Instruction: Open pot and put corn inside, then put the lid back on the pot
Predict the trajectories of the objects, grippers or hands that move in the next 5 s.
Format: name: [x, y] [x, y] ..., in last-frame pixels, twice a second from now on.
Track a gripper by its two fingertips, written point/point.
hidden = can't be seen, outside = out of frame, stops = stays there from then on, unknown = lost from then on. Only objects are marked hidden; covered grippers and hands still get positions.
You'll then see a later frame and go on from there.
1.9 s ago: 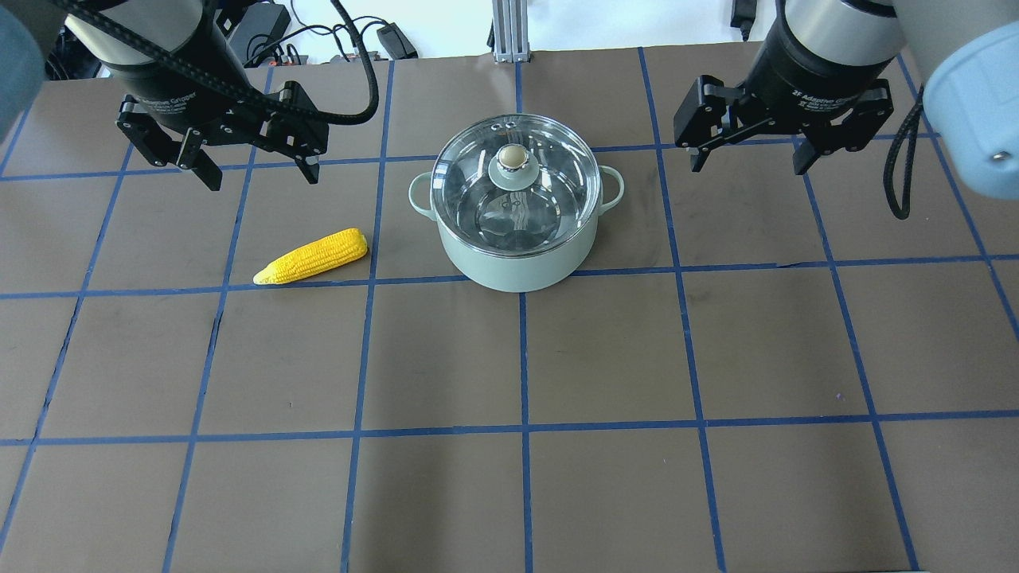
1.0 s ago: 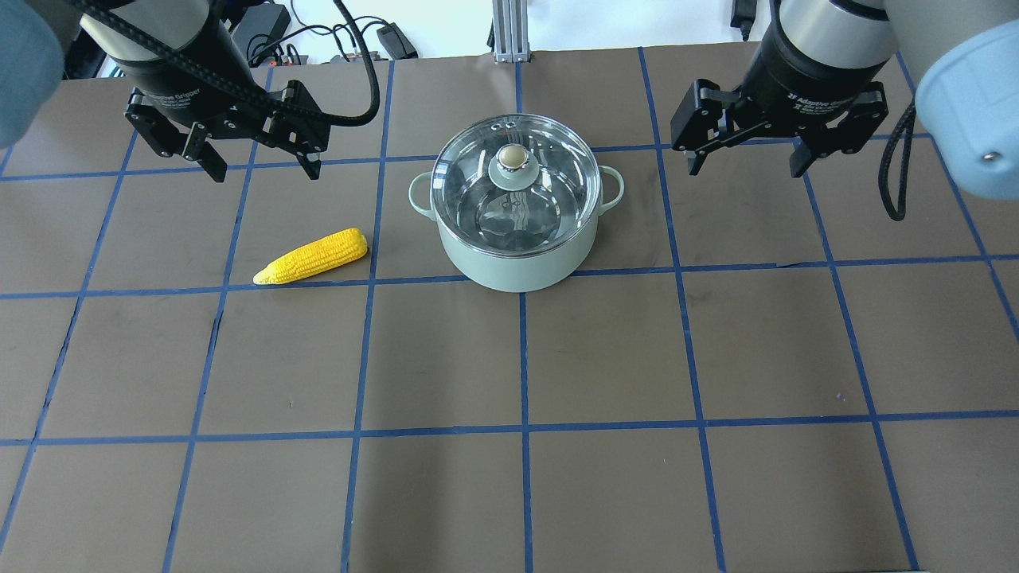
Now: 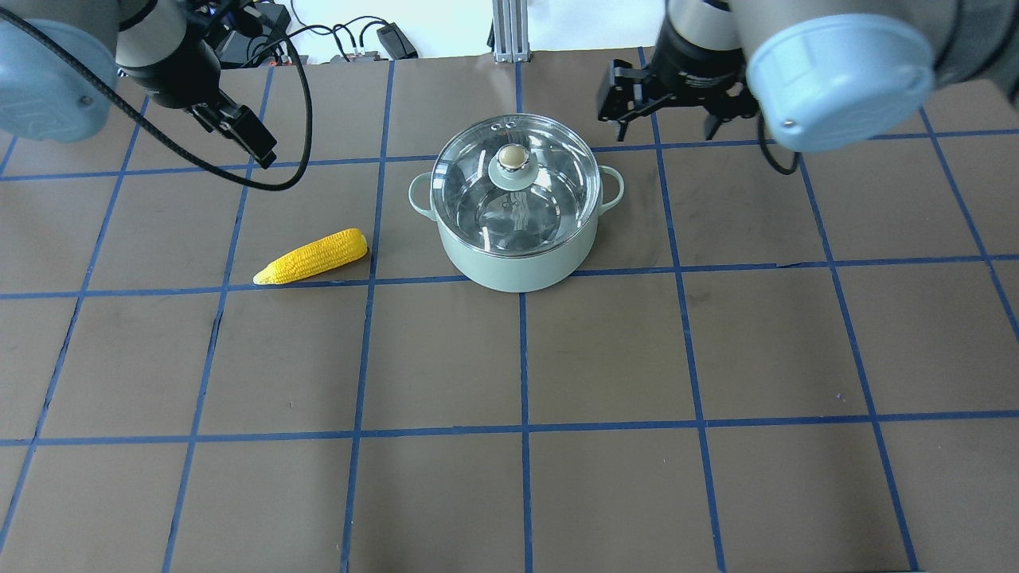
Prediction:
yellow corn cob: [314, 256] [314, 256] [314, 256] [314, 256] [314, 256] [314, 256] [314, 256] [303, 249] [271, 231] [275, 184] [341, 150]
glass pot lid: [516, 183] [516, 183] [516, 183] [526, 179] [559, 168] [592, 157] [700, 188] [716, 195] stops
robot's left gripper: [217, 129]/[269, 162] [260, 166]/[285, 209] [270, 182]/[289, 221] [297, 207]/[313, 243] [302, 230]/[318, 263] [307, 238]/[322, 270] [311, 246]/[321, 269] [306, 245]/[312, 259] [272, 232]/[279, 244] [270, 175]/[282, 186] [334, 141]/[354, 146]
robot's right gripper: [629, 138]/[709, 137] [492, 143]/[558, 150] [480, 154]/[542, 158] [490, 157]/[531, 161] [494, 155]/[527, 158] [555, 122]/[594, 125] [678, 142]/[723, 143] [691, 150]/[737, 151] stops

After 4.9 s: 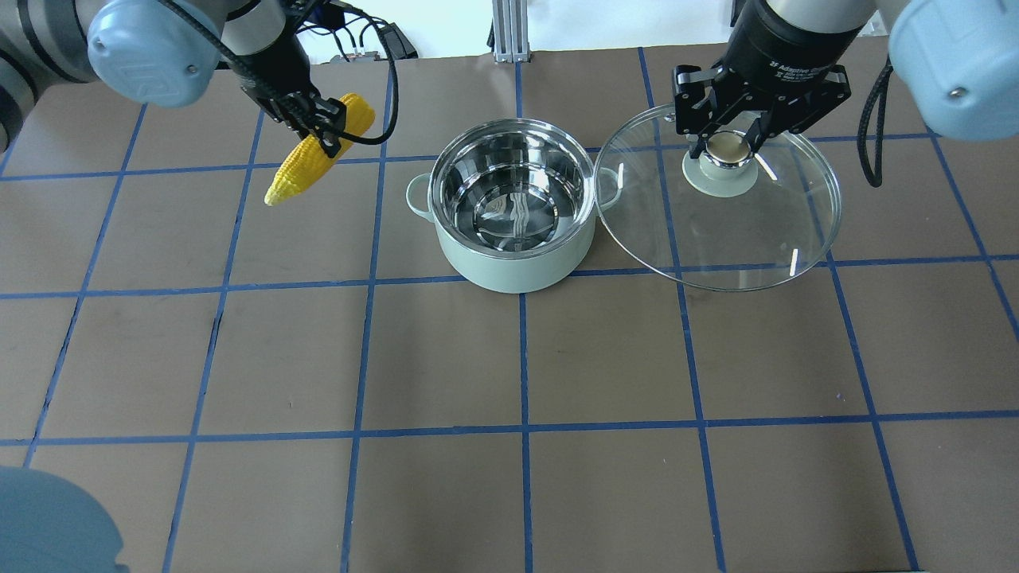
yellow corn cob: [320, 150] [399, 150] [456, 159] [497, 168] [503, 176] [507, 182] [512, 187] [516, 192] stops
glass pot lid: [718, 196] [718, 196] [718, 196] [718, 196] [718, 196] [718, 196] [719, 195] [720, 194] [719, 192] [702, 180] [653, 164]
robot's left gripper: [316, 146]/[333, 153] [392, 143]/[413, 144] [455, 156]/[476, 154] [491, 160]/[511, 159] [497, 169]/[516, 167] [500, 173]/[519, 172] [502, 174]/[522, 172] [500, 172]/[543, 168] [490, 165]/[548, 159] [469, 154]/[533, 150] [379, 136]/[444, 137]
robot's right gripper: [692, 150]/[738, 151] [693, 150]/[739, 151] [693, 150]/[739, 151] [693, 150]/[739, 151] [693, 150]/[739, 151] [693, 149]/[739, 150] [693, 149]/[739, 150] [694, 149]/[740, 150] [695, 150]/[741, 150] [680, 141]/[724, 142] [635, 126]/[676, 127]

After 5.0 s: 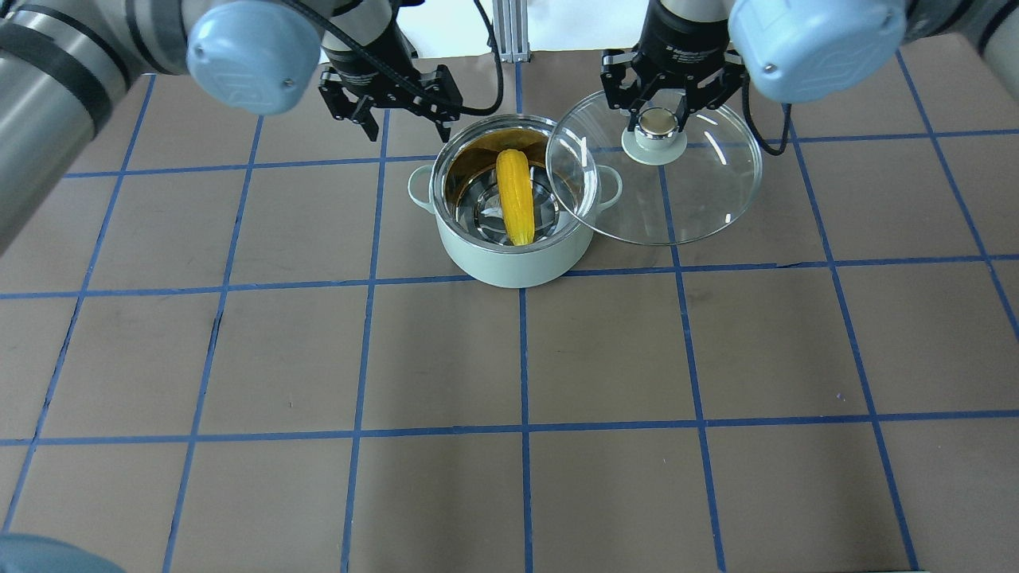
glass pot lid: [654, 164] [578, 166] [531, 172] [518, 179] stops
robot's left gripper: [381, 136]/[446, 137] [245, 124]/[322, 128] [186, 136]/[274, 143] [193, 133]/[279, 138] [217, 144]/[299, 143] [224, 148]/[306, 144] stops
robot's right gripper: [636, 126]/[677, 127] [555, 130]/[592, 133] [513, 137]/[547, 141] [500, 148]/[533, 154] stops

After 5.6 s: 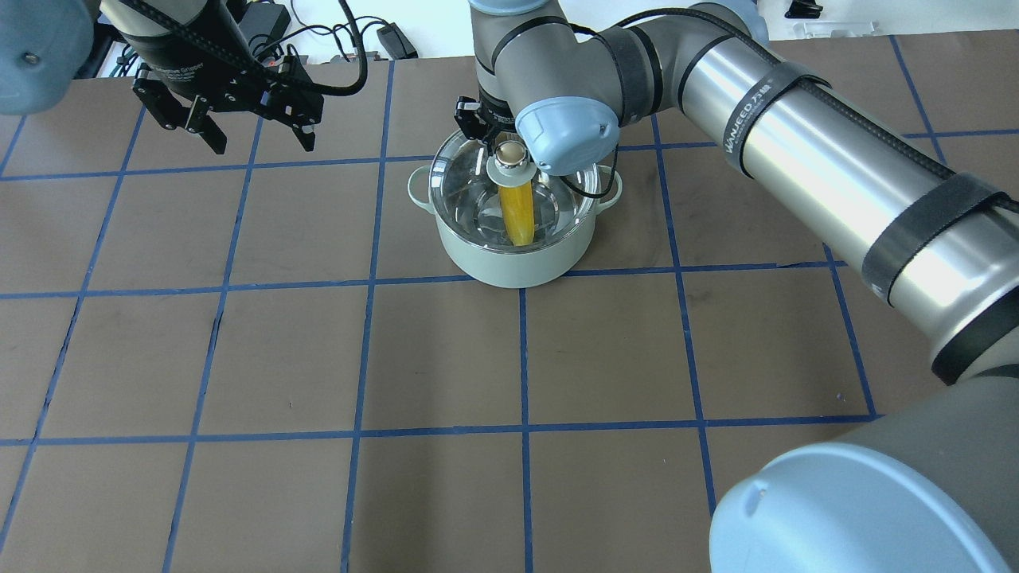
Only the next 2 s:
robot's right gripper: [495, 153]/[528, 158] [480, 144]/[541, 154] [499, 127]/[566, 137] [622, 110]/[705, 121] [651, 136]/[741, 146]

